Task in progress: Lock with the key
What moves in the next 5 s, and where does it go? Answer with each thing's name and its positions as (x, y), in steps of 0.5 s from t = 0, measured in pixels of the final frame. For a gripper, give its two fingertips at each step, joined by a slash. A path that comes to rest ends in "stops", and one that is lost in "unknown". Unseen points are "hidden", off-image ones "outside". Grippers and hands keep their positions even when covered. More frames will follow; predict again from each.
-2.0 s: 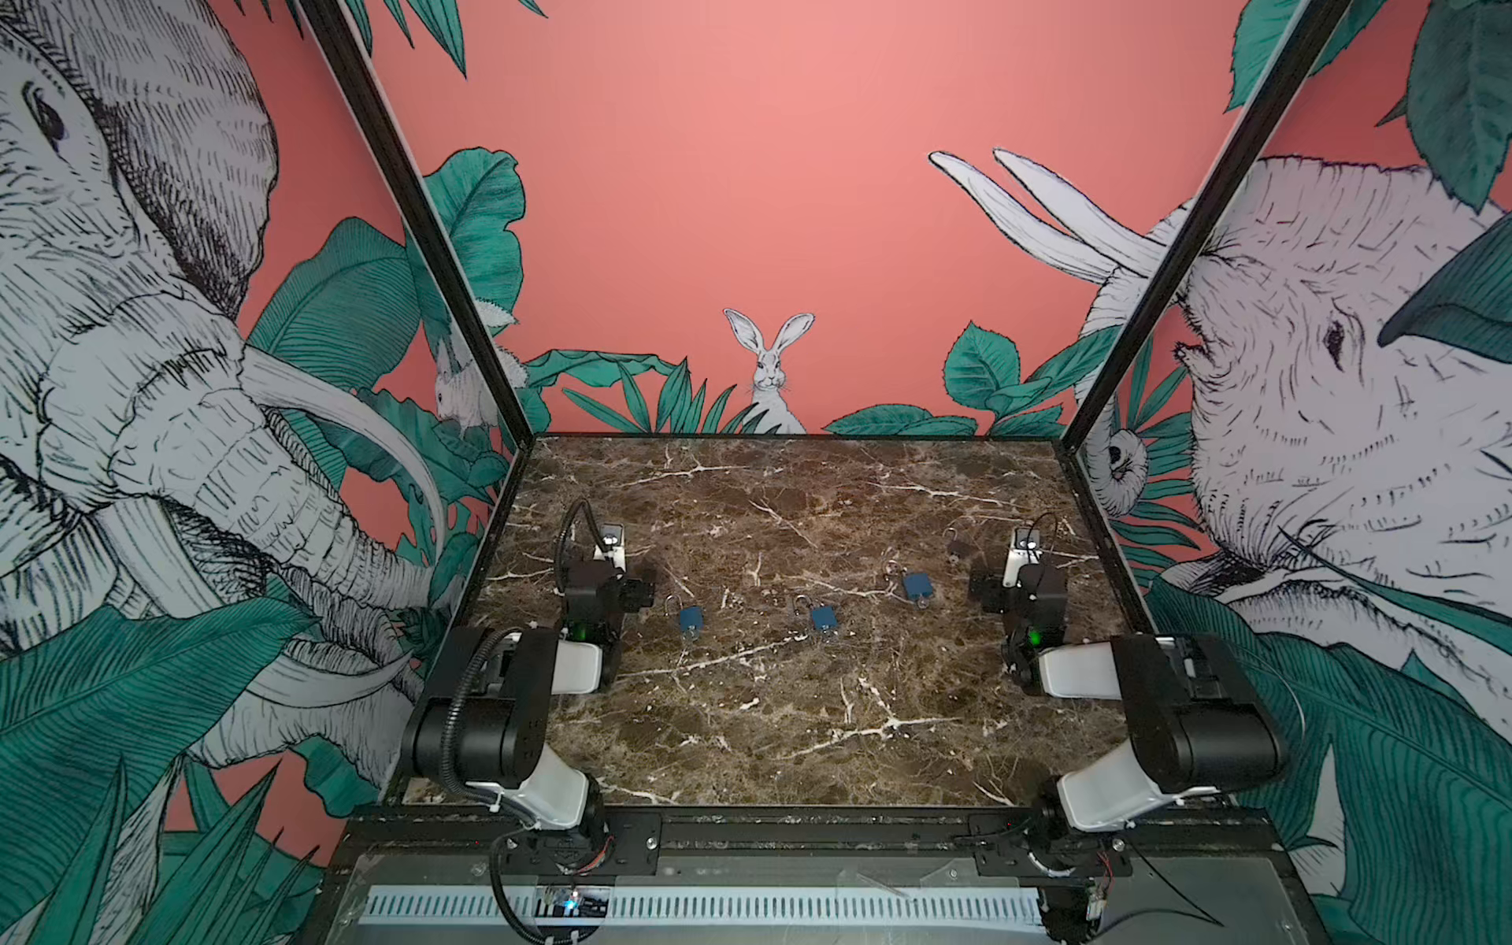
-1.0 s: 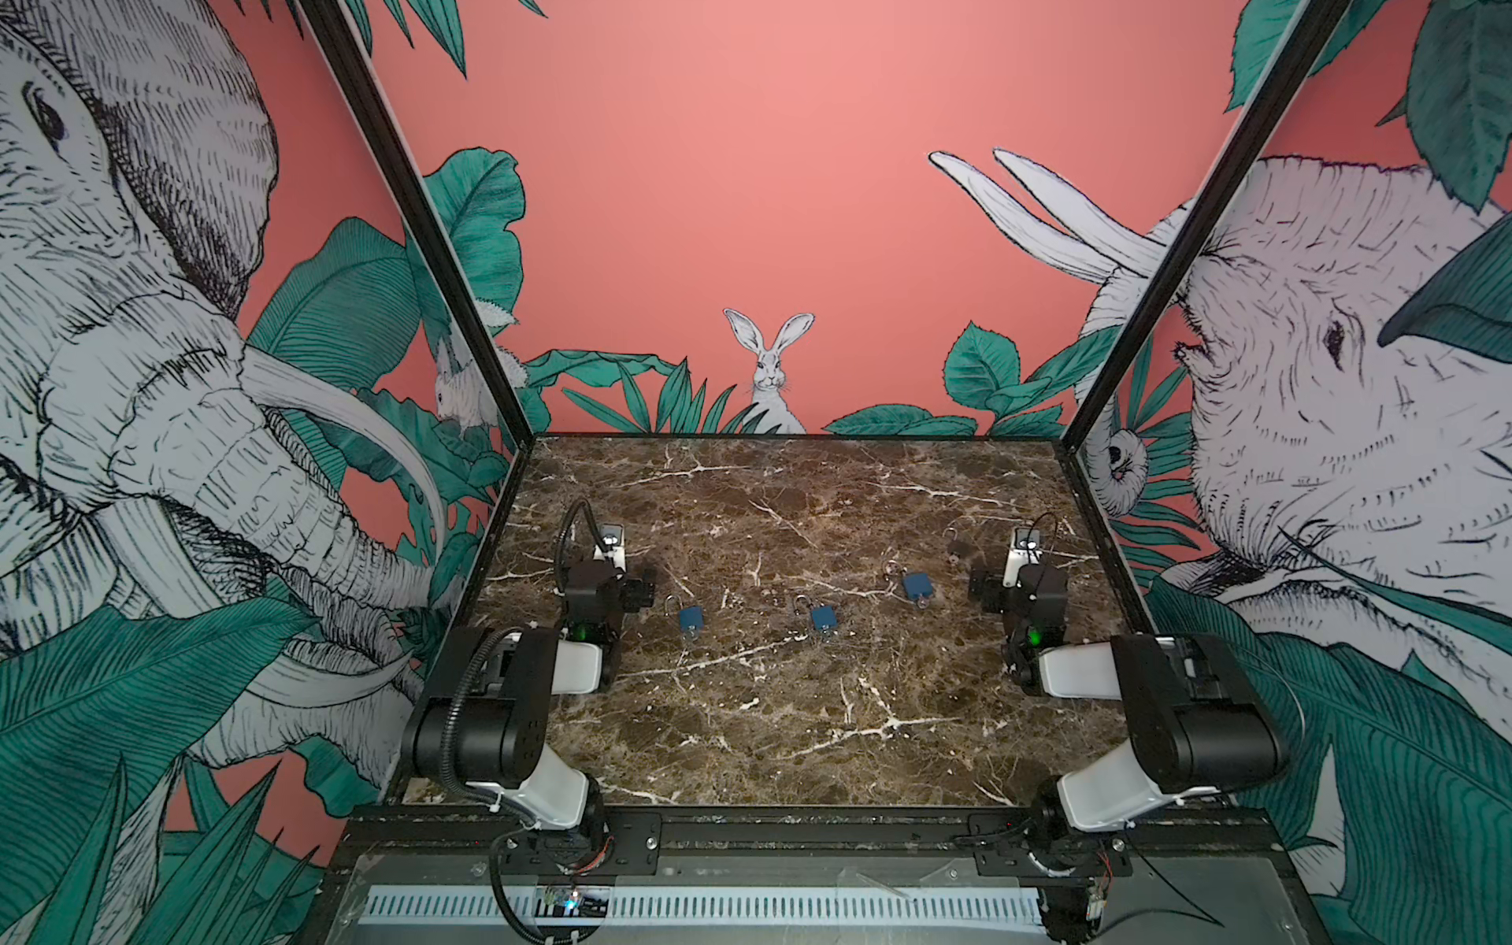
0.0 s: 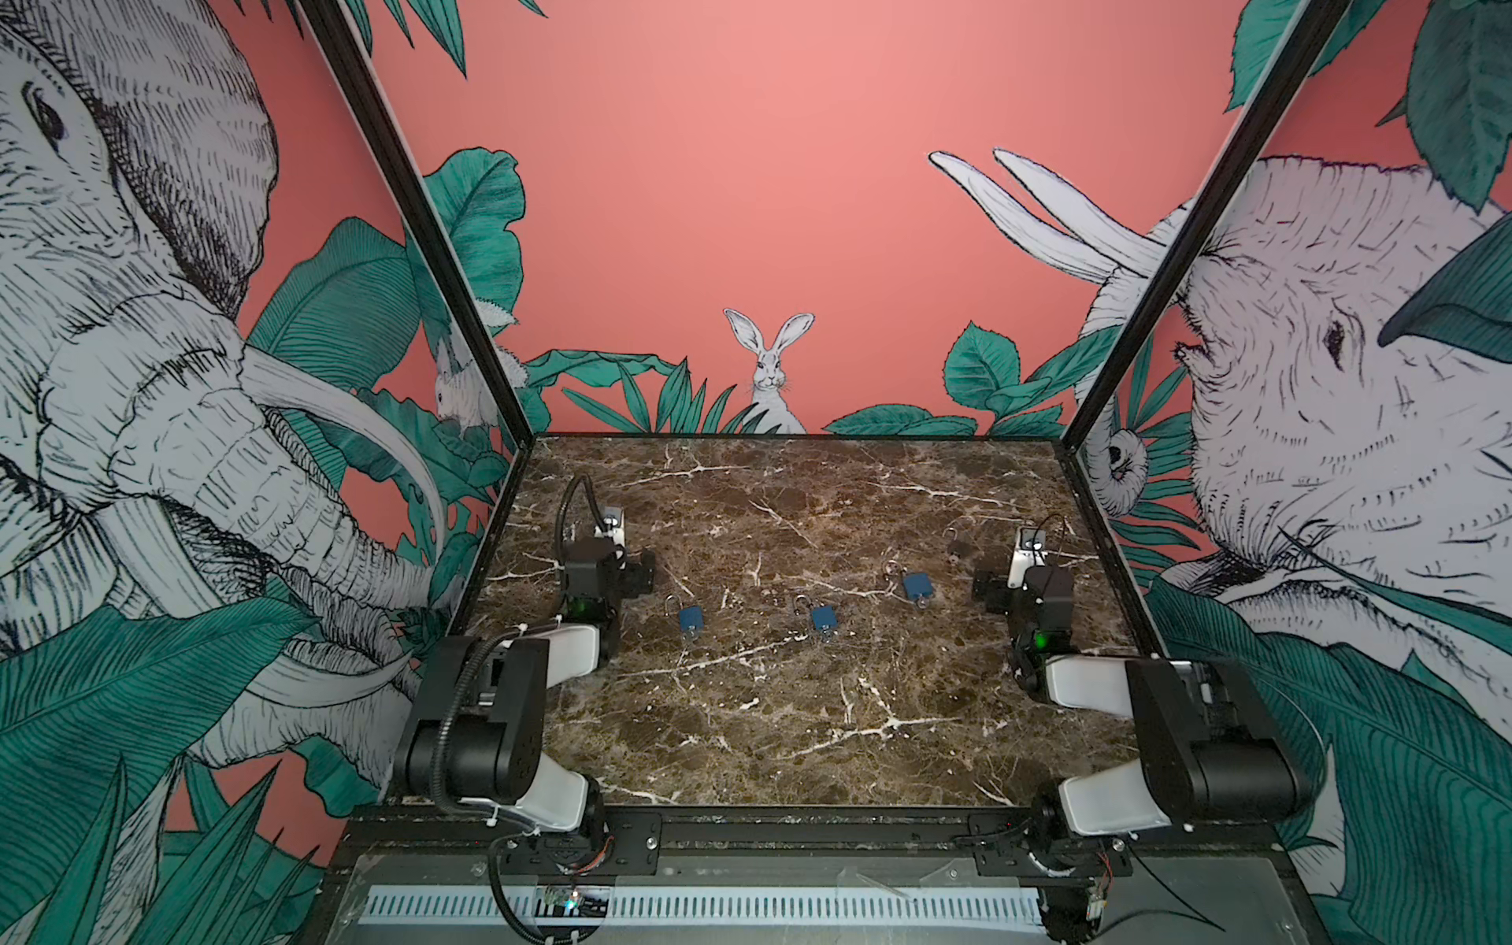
blue padlock with key: (690, 619) (690, 619) (690, 619) hidden (690, 619) (690, 619) (690, 619) (690, 619) (705, 613) (728, 569) (732, 559)
robot's left gripper: (584, 549)/(640, 552) (589, 533)/(647, 528) (605, 592)/(661, 575) (655, 636)/(710, 617) (671, 616)/(719, 602) (679, 613)/(718, 603) (682, 616)/(714, 608) (686, 615)/(703, 611) (698, 611)/(715, 606) (719, 564)/(733, 554) (723, 553)/(734, 539)
robot's right gripper: (985, 558)/(1043, 564) (978, 513)/(1039, 517) (897, 549)/(955, 543) (878, 578)/(933, 574) (869, 585)/(923, 581) (870, 585)/(923, 581) (872, 586)/(927, 582) (876, 582)/(931, 580) (852, 593)/(897, 598) (815, 577)/(844, 580) (741, 569)/(764, 569)

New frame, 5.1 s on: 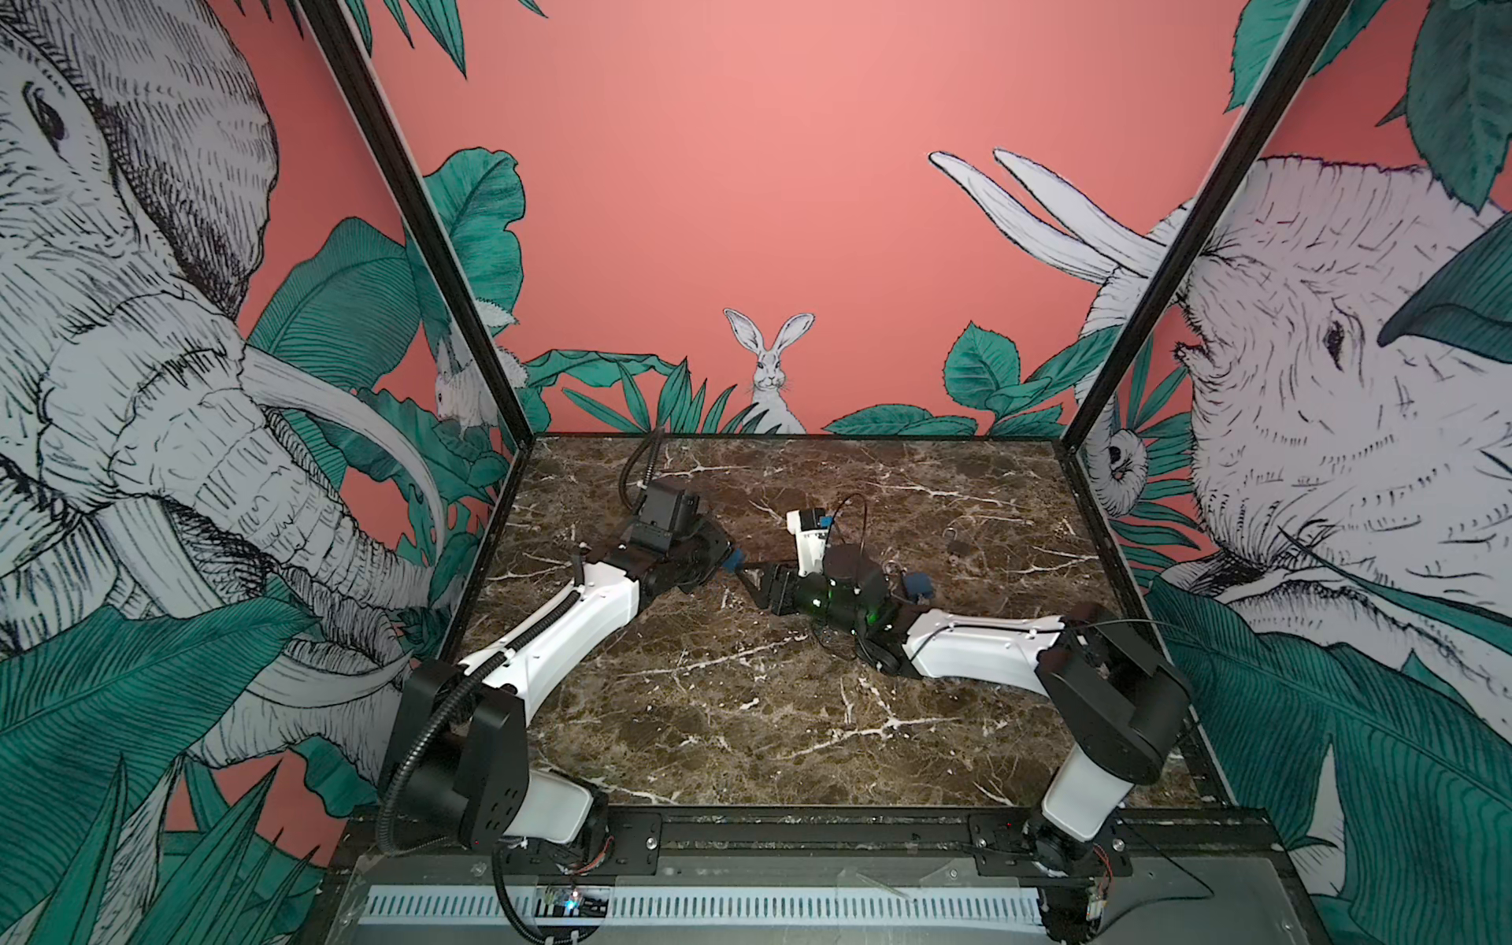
blue padlock with key: (732, 558) (728, 555) (727, 555) (726, 555) (725, 555) (753, 526) (760, 523) (753, 532) (751, 534) (748, 536) (743, 543)
robot's left gripper: (722, 555)/(733, 541) (719, 555)/(728, 540) (719, 555)/(728, 540) (719, 560)/(727, 545) (708, 560)/(726, 527) (676, 577)/(701, 543) (692, 584)/(714, 555) (708, 570)/(727, 545) (713, 545)/(732, 520) (691, 564)/(710, 537) (700, 540)/(716, 515)
robot's right gripper: (737, 568)/(759, 567) (727, 563)/(742, 563) (723, 561)/(732, 561) (723, 563)/(727, 563) (721, 561)/(725, 561) (757, 527)/(760, 527) (760, 529)/(762, 530) (757, 534)/(759, 535) (753, 536)/(755, 537) (754, 541)/(755, 542) (745, 549)/(746, 550)

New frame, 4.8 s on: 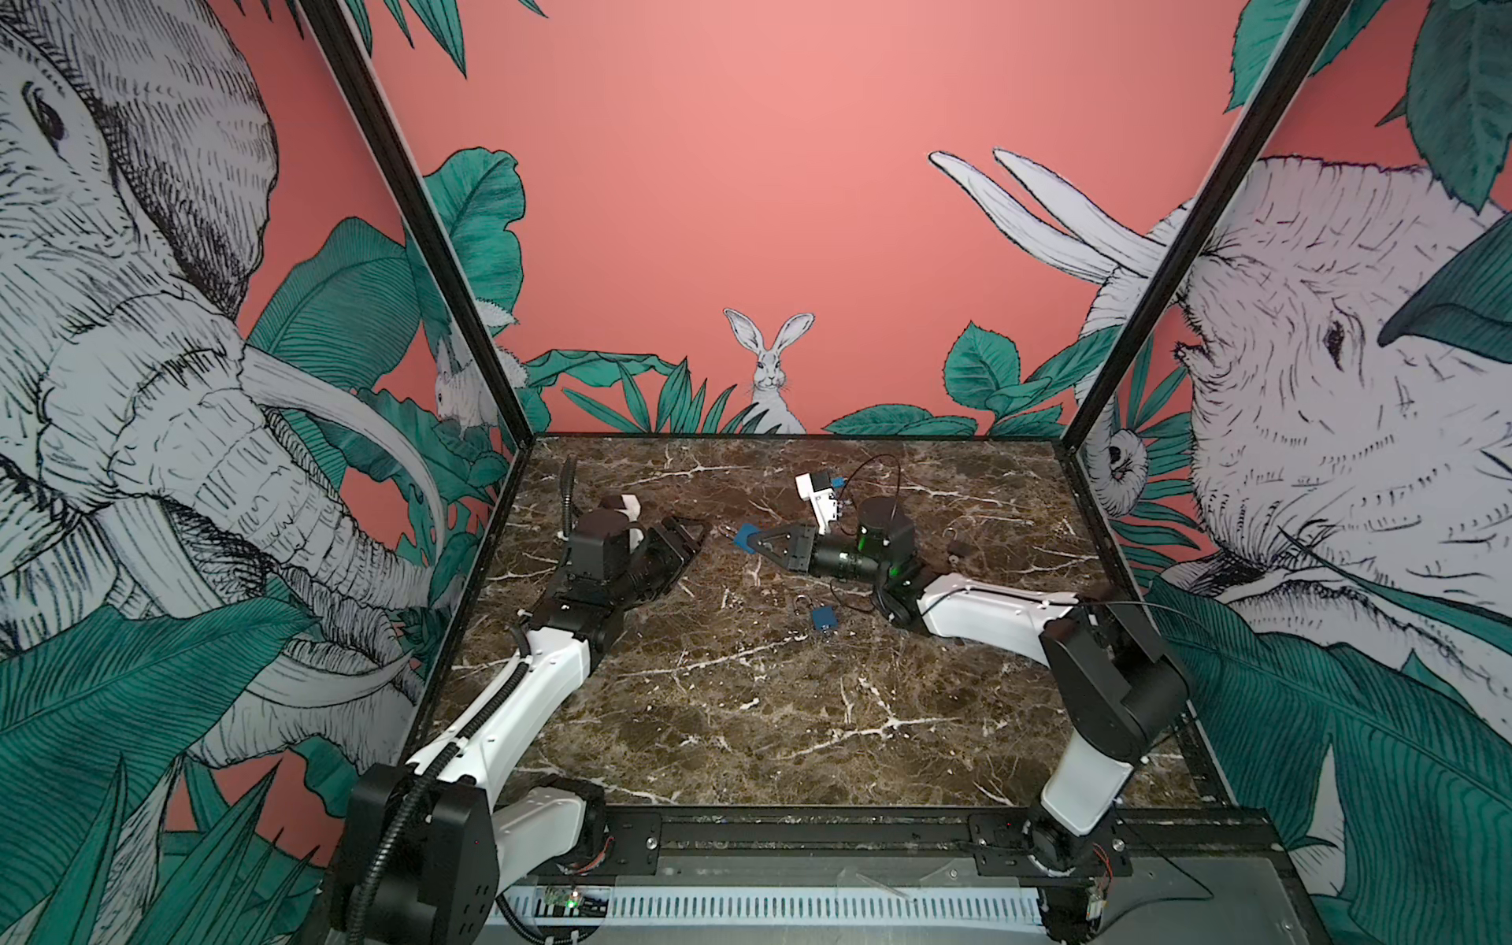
robot's left gripper: (690, 551)/(708, 525) (712, 541)/(726, 520) (722, 532)/(731, 517) (713, 532)/(721, 520) (713, 530)/(719, 521) (713, 529)/(716, 525) (711, 528)/(712, 527) (713, 520)/(713, 520) (716, 518)/(717, 517) (719, 516)/(720, 516) (726, 506)/(726, 506)

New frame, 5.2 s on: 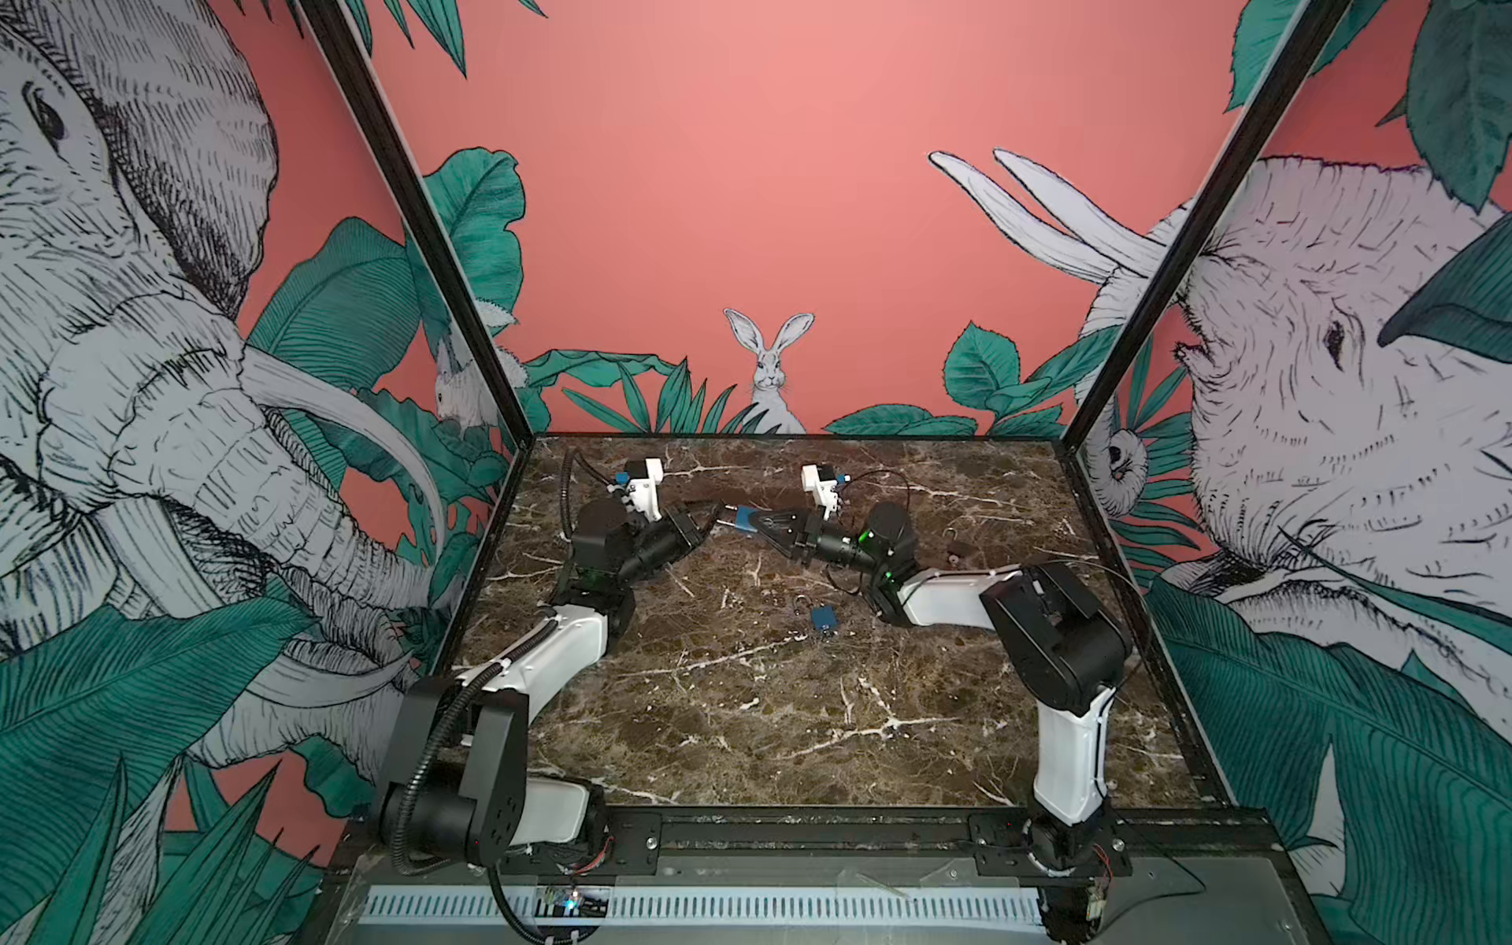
robot's left gripper: (727, 506)/(728, 506) (729, 498)/(729, 498) (726, 491)/(727, 491) (727, 489)/(727, 488) (731, 482)/(731, 481) (736, 480)/(737, 479) (743, 493)/(743, 492) (764, 514)/(764, 514) stops
robot's right gripper: (750, 519)/(750, 522) (749, 510)/(749, 512) (744, 503)/(744, 505) (742, 502)/(742, 505) (738, 497)/(738, 500) (739, 493)/(739, 496) (748, 506)/(747, 510) (752, 527)/(753, 539) (771, 530)/(772, 542) stops

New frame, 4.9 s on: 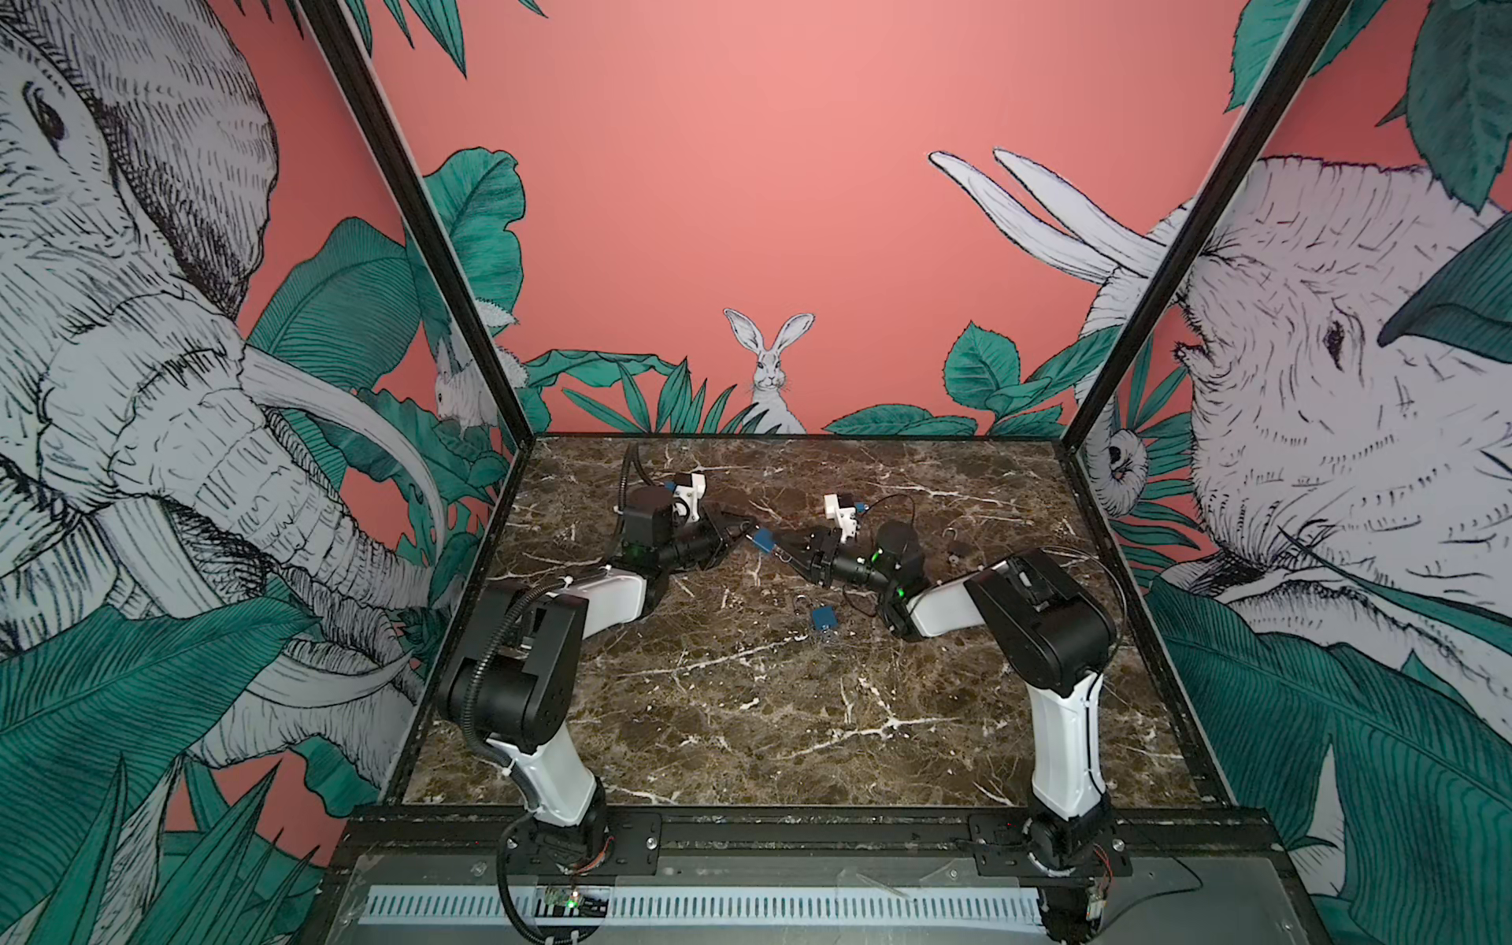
blue padlock with key: (763, 539) (763, 537) (763, 536) (749, 533) (735, 529) (708, 543) (681, 557) stops
robot's left gripper: (757, 523)/(757, 522) (756, 519)/(756, 519) (756, 519)/(756, 518) (756, 517)/(756, 516) (727, 513)/(727, 512) (692, 520)/(693, 520) (674, 534)/(675, 533) (675, 530)/(675, 530) (681, 537)/(682, 536) stops
robot's right gripper: (773, 539)/(774, 549) (774, 542)/(774, 549) (774, 544)/(774, 547) (775, 544)/(775, 545) (773, 548)/(773, 548) (782, 556)/(782, 556) (796, 570)/(796, 570) (804, 574)/(804, 574) stops

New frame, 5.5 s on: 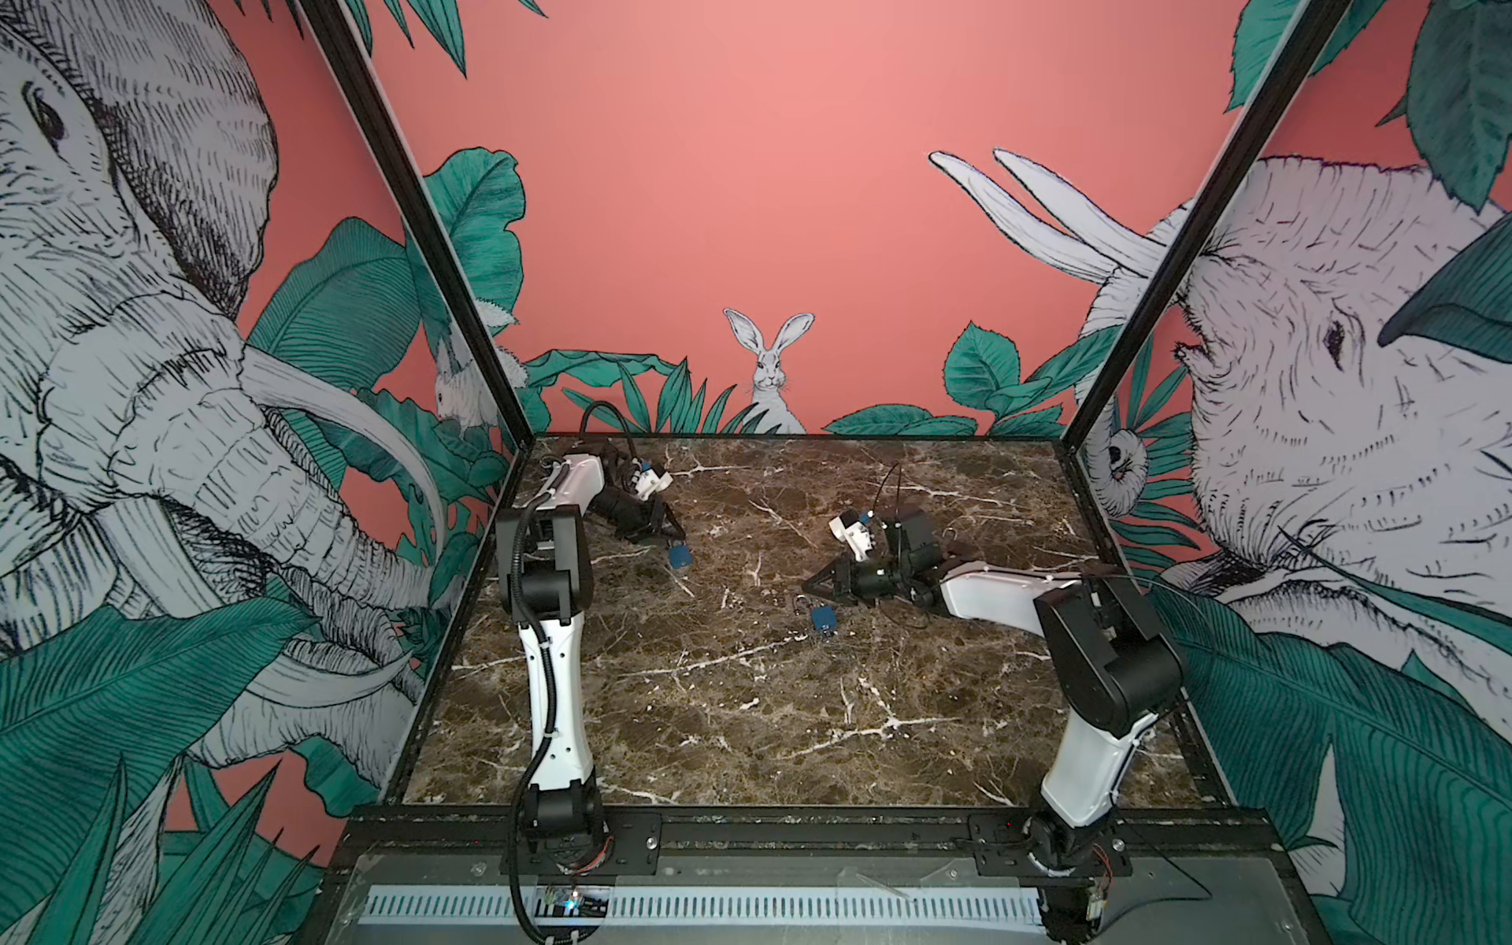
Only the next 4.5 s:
robot's left gripper: (675, 540)/(686, 537) (669, 528)/(690, 518) (646, 483)/(684, 470) (609, 518)/(658, 503) (589, 576)/(640, 553) (592, 593)/(642, 569) (612, 595)/(656, 569) stops
robot's right gripper: (803, 588)/(803, 588) (815, 580)/(815, 580) (837, 508)/(837, 508) (803, 458)/(803, 458) (777, 487)/(777, 487) (739, 513)/(739, 513) (714, 533)/(714, 533) (699, 542)/(700, 542) (700, 546)/(703, 548) (691, 539)/(706, 547)

